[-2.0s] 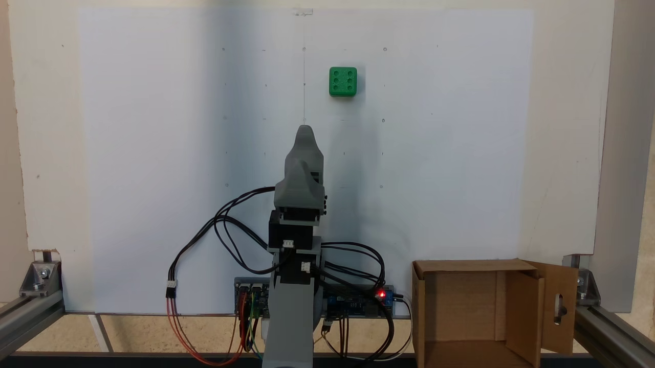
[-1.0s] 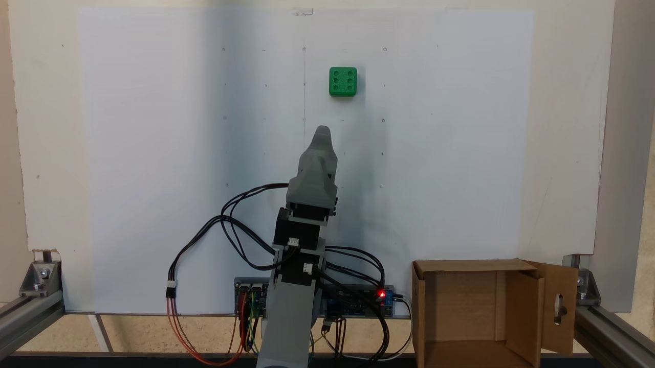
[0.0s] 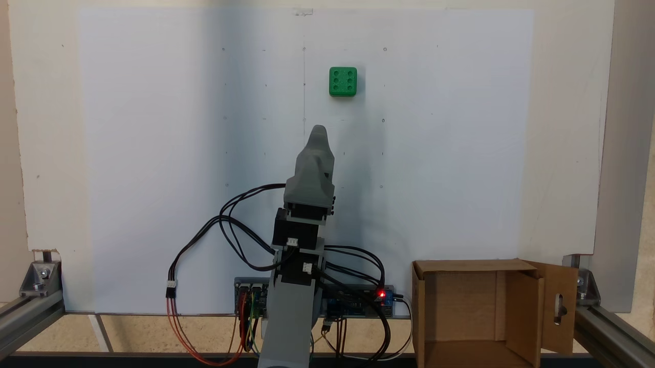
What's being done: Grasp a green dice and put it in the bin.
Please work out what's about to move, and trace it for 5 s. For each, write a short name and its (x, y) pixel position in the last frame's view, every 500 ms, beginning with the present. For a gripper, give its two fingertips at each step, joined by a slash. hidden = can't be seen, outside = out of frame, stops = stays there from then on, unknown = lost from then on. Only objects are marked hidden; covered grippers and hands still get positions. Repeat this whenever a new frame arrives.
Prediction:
gripper: (299, 208)/(308, 168) (297, 207)/(306, 167) (305, 144)/(311, 128) (290, 81)/(296, 96) (287, 81)/(292, 117) (302, 29)/(304, 75) (351, 2)/(346, 52) outside/(356, 48) (355, 2)/(353, 50) stops

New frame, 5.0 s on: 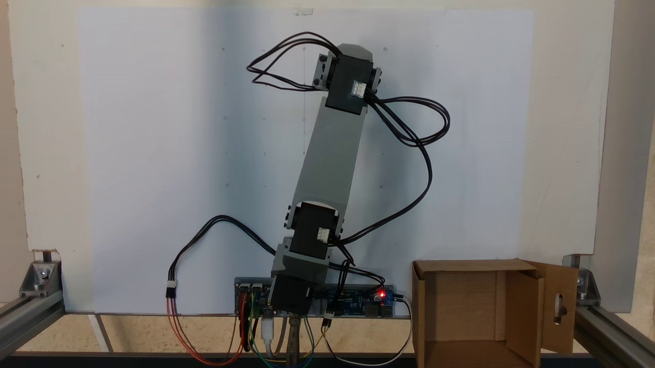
green dice: hidden hidden hidden hidden hidden hidden (481, 282) (484, 312) (478, 317) hidden (483, 309)
gripper: (354, 6)/(352, 51) (352, 10)/(351, 53) (350, 14)/(349, 55) (351, 29)/(350, 50) (351, 27)/(351, 50) (368, 31)/(365, 56) (558, 231)/(535, 241) (570, 343)/(547, 344) (542, 329)/(520, 331) (581, 327)/(539, 328) (536, 109)/(493, 131)

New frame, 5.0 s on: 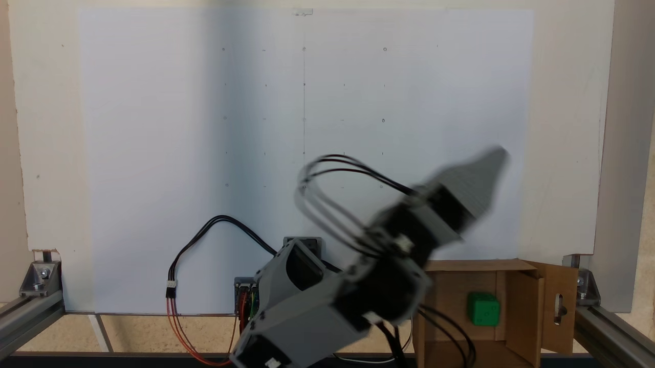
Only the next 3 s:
gripper: (536, 109)/(493, 131) (301, 93)/(307, 120) (293, 88)/(303, 92) (294, 96)/(303, 92) (296, 143)/(304, 127) (289, 216)/(298, 172) (289, 217)/(298, 173)

